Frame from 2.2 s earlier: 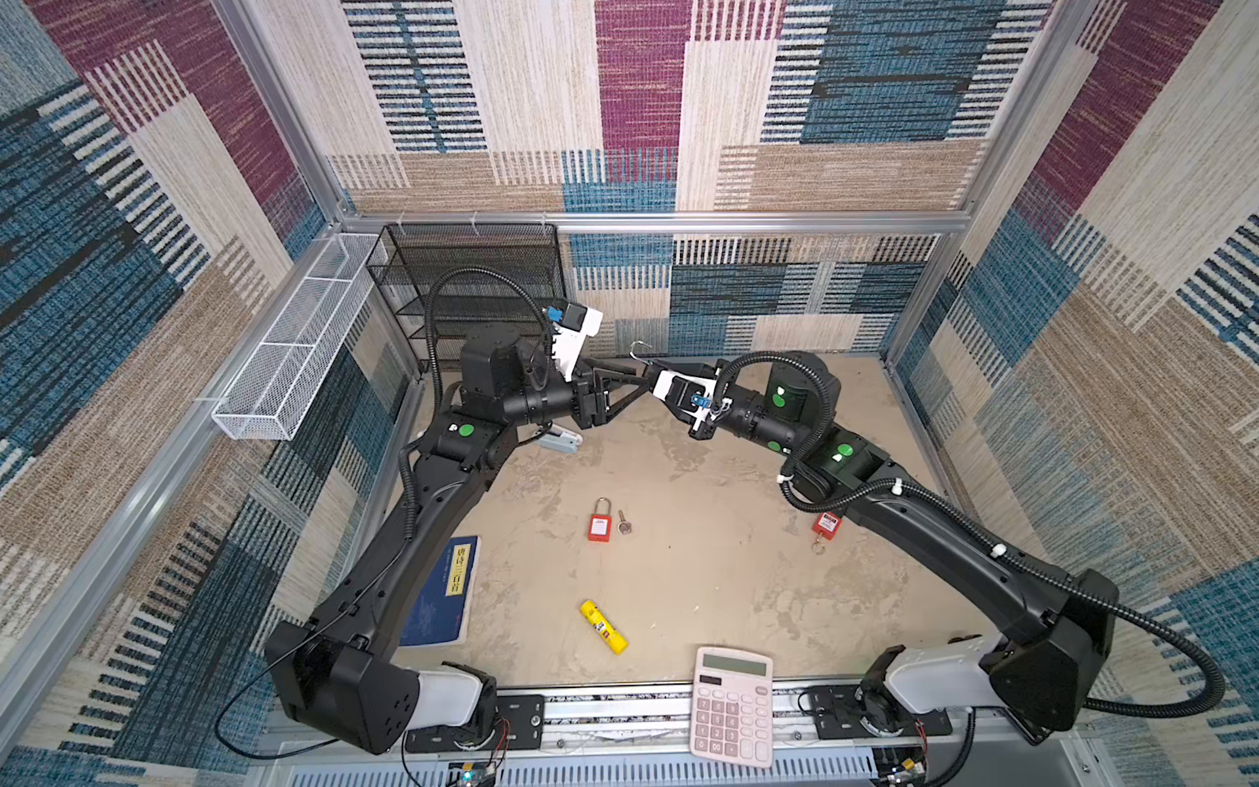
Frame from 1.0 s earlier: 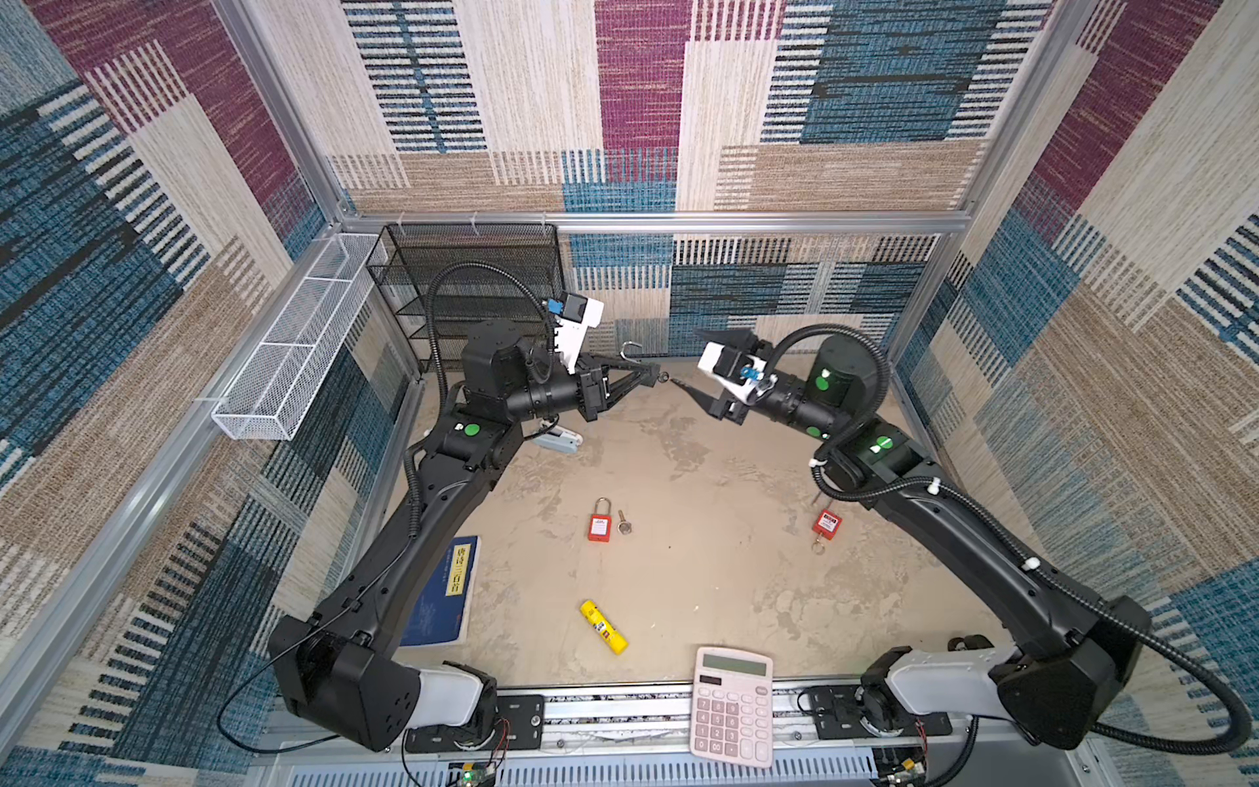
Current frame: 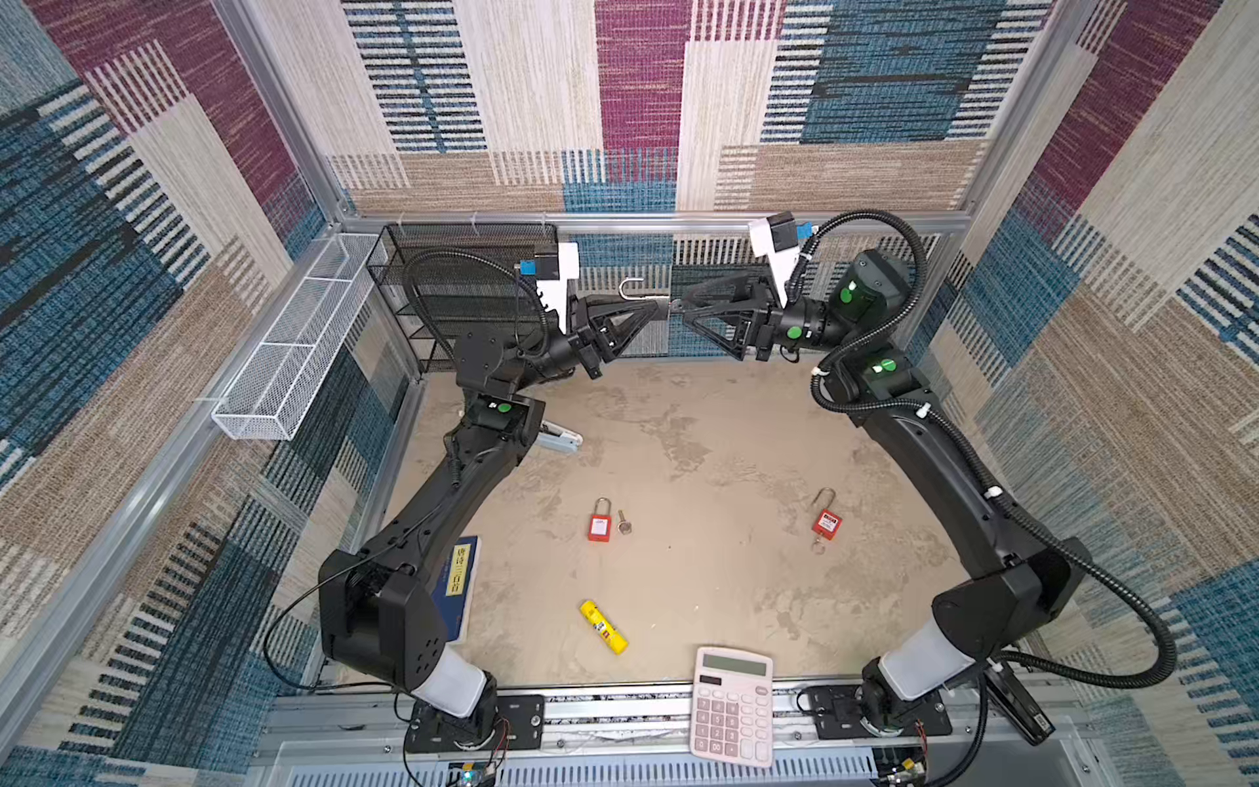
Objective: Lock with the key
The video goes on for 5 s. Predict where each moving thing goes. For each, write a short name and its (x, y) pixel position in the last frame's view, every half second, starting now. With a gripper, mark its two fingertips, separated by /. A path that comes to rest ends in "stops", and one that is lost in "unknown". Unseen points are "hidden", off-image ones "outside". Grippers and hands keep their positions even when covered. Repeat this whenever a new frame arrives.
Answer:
black padlock: (645, 303) (645, 304) (644, 304) (640, 309) (646, 316) (653, 323) stops
small silver key: (673, 311) (673, 313) (671, 314) (665, 318) (671, 324) (678, 331) (681, 338) (677, 338) (683, 333) stops
robot's left gripper: (654, 301)/(655, 304) (655, 305)/(656, 308) (654, 305)/(655, 308) (652, 301)/(655, 311) (617, 292)/(626, 307) (609, 285)/(621, 296) (612, 308)/(625, 314) stops
robot's right gripper: (684, 317)/(684, 294) (670, 318)/(667, 303) (659, 315)/(658, 310) (656, 318)/(656, 315) (664, 320)/(664, 317) (667, 334)/(667, 329) (667, 339)/(667, 334) (665, 339)/(664, 334) (667, 335)/(666, 329) stops

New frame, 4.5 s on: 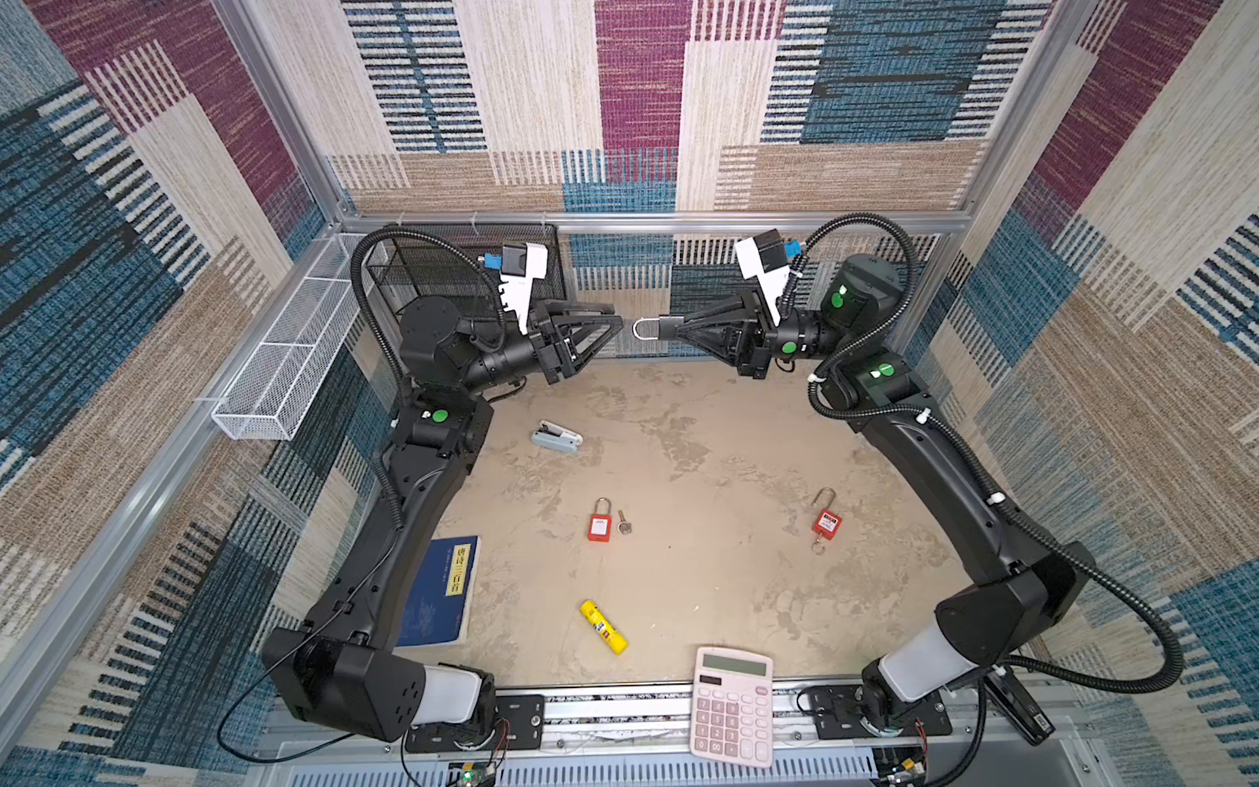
black padlock: (661, 327) (656, 325) (647, 321) (644, 321) (642, 322) (640, 320) (638, 315) (642, 330) (642, 331) (641, 331) (645, 355)
small silver key: (689, 327) (683, 323) (674, 321) (671, 321) (668, 322) (665, 320) (663, 315) (668, 330) (667, 331) (667, 329) (687, 326)
robot's left gripper: (612, 309)/(620, 321) (617, 311)/(623, 324) (623, 320)/(625, 325) (623, 323)/(624, 324) (623, 323)/(624, 324) (626, 321)/(627, 322) (627, 315)/(628, 316) (628, 329)/(628, 329) stops
robot's right gripper: (676, 330)/(675, 325) (671, 328)/(670, 323) (658, 323)/(657, 318) (656, 324)/(655, 319) (653, 327)/(652, 322) (648, 326)/(647, 322) (642, 321)/(641, 316) (662, 334)/(657, 318) (671, 333)/(668, 325) stops

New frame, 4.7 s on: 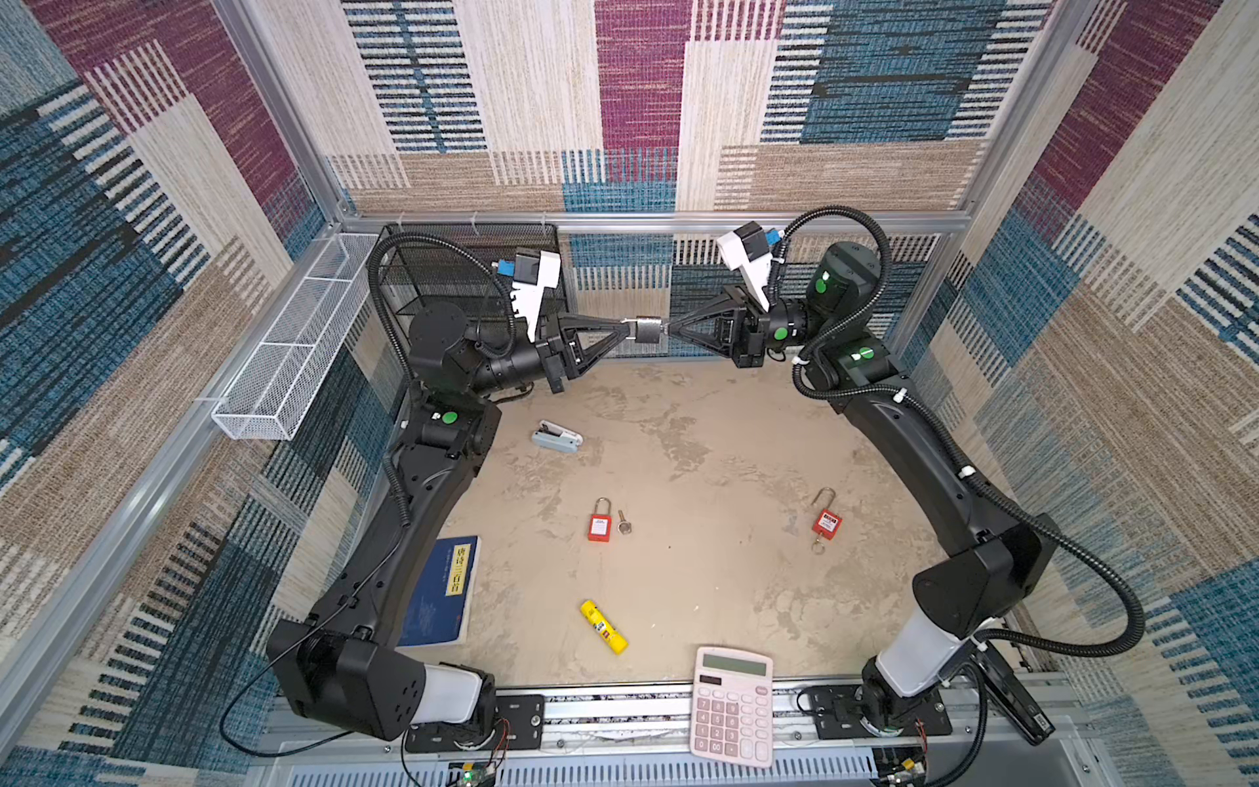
black padlock: (641, 331) (646, 367) (651, 403) (657, 465) (653, 517) stops
small silver key: (667, 329) (696, 324) (726, 320) (752, 315) (758, 314) (762, 319) (763, 321) (763, 323) (763, 323) (753, 349) (710, 437)
robot's left gripper: (626, 327)/(627, 328) (621, 325)/(621, 326) (622, 339)/(622, 340) (652, 461)/(652, 461) (651, 515)/(651, 515) (649, 523)/(649, 524) (650, 518)/(650, 519) (650, 519)/(650, 520) (649, 508)/(652, 518) (644, 460)/(650, 472) (598, 452)/(612, 461)
robot's right gripper: (669, 329)/(669, 328) (681, 327)/(680, 326) (735, 326)/(735, 325) (761, 318)/(761, 317) (769, 317)/(770, 316) (771, 318)/(772, 317) (769, 325)/(770, 324) (769, 325)/(770, 324) (769, 325)/(770, 324) (768, 337)/(769, 336) (709, 449)/(710, 449)

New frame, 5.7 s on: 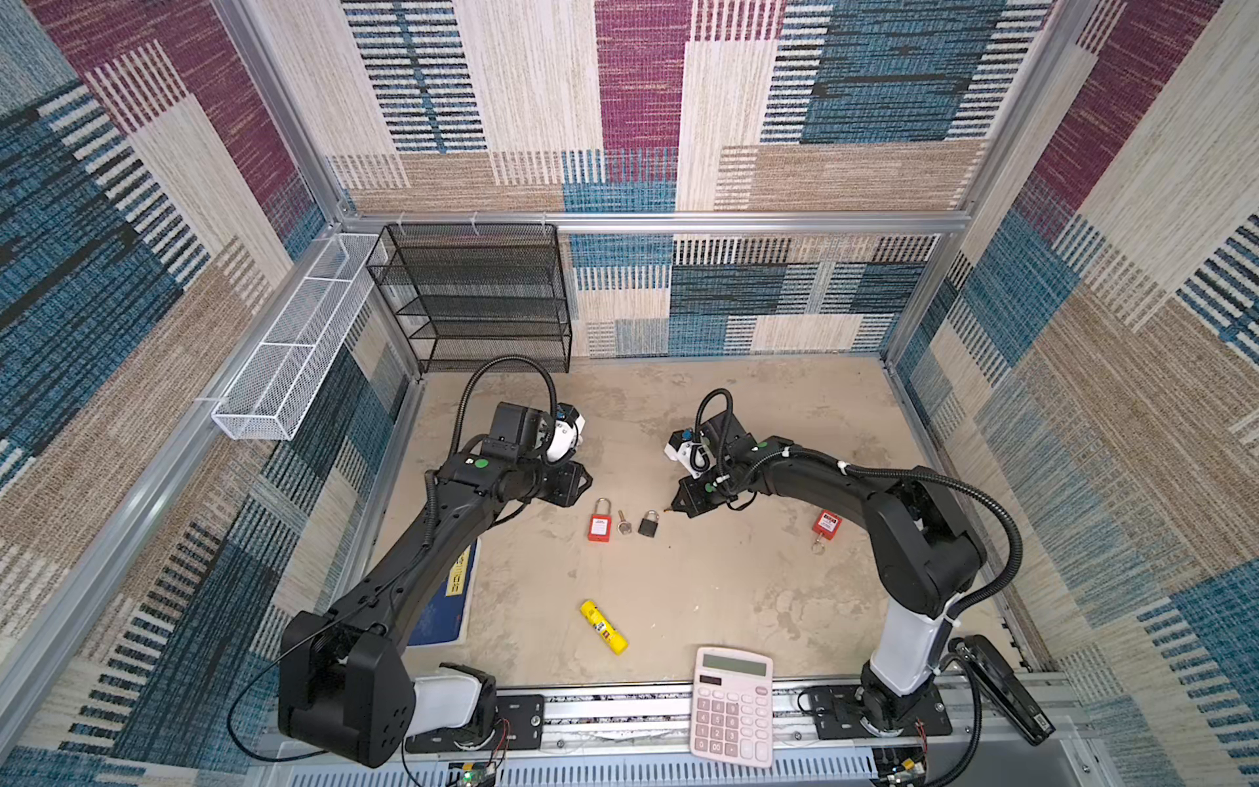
robot's left gripper: (573, 476)/(591, 482) (572, 480)/(589, 486) (571, 480)/(589, 486) (570, 479)/(588, 485) (559, 480)/(578, 485) (537, 488)/(556, 491) (536, 490)/(556, 493) (538, 489)/(557, 491) (554, 481)/(571, 483) (582, 488)/(598, 492) (587, 489)/(603, 493)
robot's right gripper: (673, 507)/(674, 507) (668, 516)/(669, 516) (665, 514)/(666, 514) (672, 503)/(673, 503) (674, 506)/(676, 505) (673, 513)/(674, 512) (663, 524)/(669, 514) (663, 492)/(678, 478) (721, 472)/(742, 469) (797, 481)/(834, 499) (812, 491)/(853, 514)

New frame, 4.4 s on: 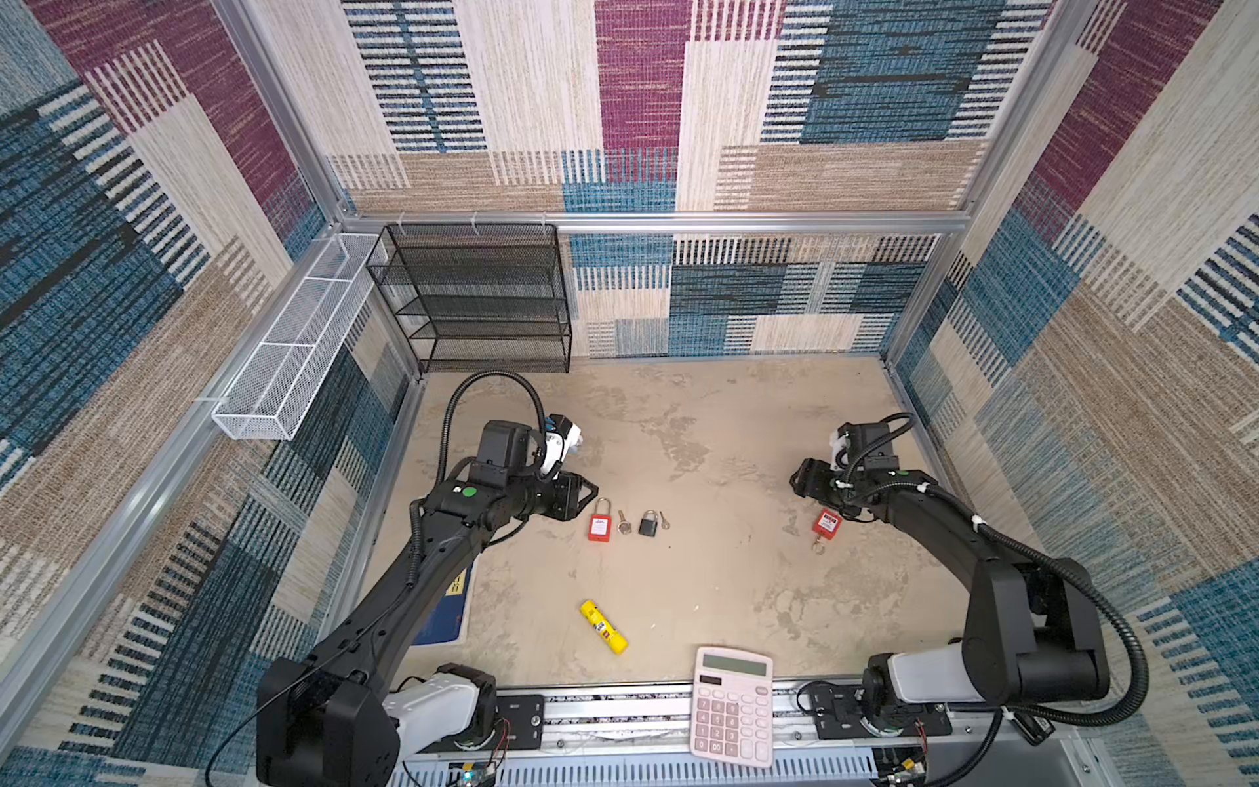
red padlock with inserted key: (826, 517) (812, 517) (797, 517) (788, 518) (783, 520) (778, 520) (776, 517) (742, 481) (717, 441) (704, 410) (702, 397)
robot's left gripper: (580, 487)/(596, 491) (588, 491)/(604, 495) (587, 487)/(604, 492) (594, 485)/(610, 490) (601, 482)/(617, 488) (604, 479)/(620, 483) (608, 482)/(624, 486) (622, 469)/(638, 472) (645, 440)/(656, 455) (661, 428)/(669, 459) (668, 407)/(671, 442)
robot's right gripper: (790, 480)/(822, 494) (813, 490)/(855, 513) (781, 490)/(815, 508) (784, 479)/(823, 491) (757, 515)/(792, 526) (764, 515)/(795, 520) (768, 520)/(786, 521) (737, 478)/(754, 479) (686, 432)/(695, 434) (687, 410)/(694, 413) (692, 392)/(703, 390)

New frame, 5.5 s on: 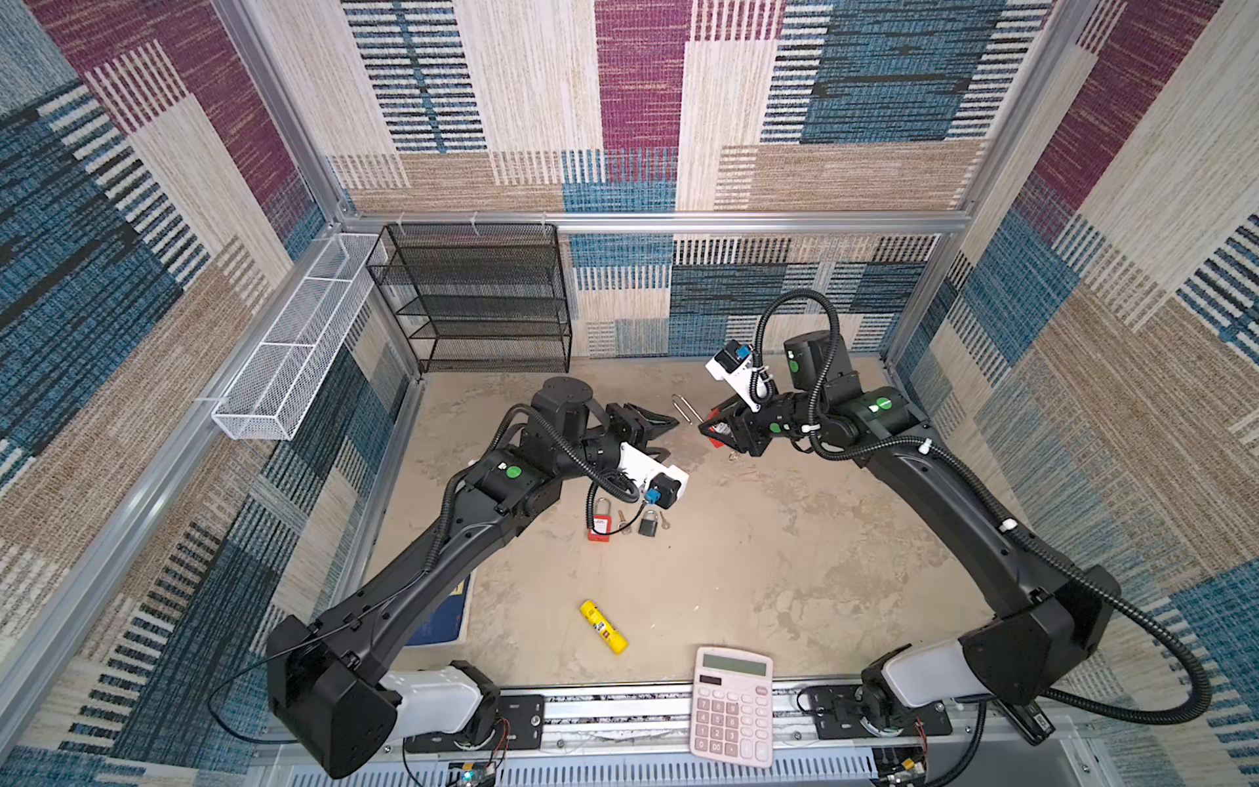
red padlock with inserted key: (706, 425) (696, 435) (695, 450) (694, 458) (694, 464) (694, 462) (692, 462) (685, 445) (662, 419) (650, 426) (649, 429)
robot's left gripper: (677, 422)/(669, 450) (685, 434)/(675, 458) (692, 430)/(681, 450) (696, 440)/(685, 455) (699, 454)/(692, 462) (700, 454)/(695, 459) (699, 453)/(694, 458) (694, 442)/(690, 448) (655, 409)/(654, 419) (640, 424)/(641, 435) (640, 428)/(641, 439)
robot's right gripper: (701, 429)/(712, 415) (693, 438)/(700, 421) (689, 455)/(696, 436) (688, 467)/(693, 447) (687, 474)/(691, 454) (689, 475)/(693, 454) (687, 483)/(693, 450) (699, 471)/(712, 424) (707, 451)/(723, 399) (676, 449)/(682, 396) (660, 453)/(660, 415)

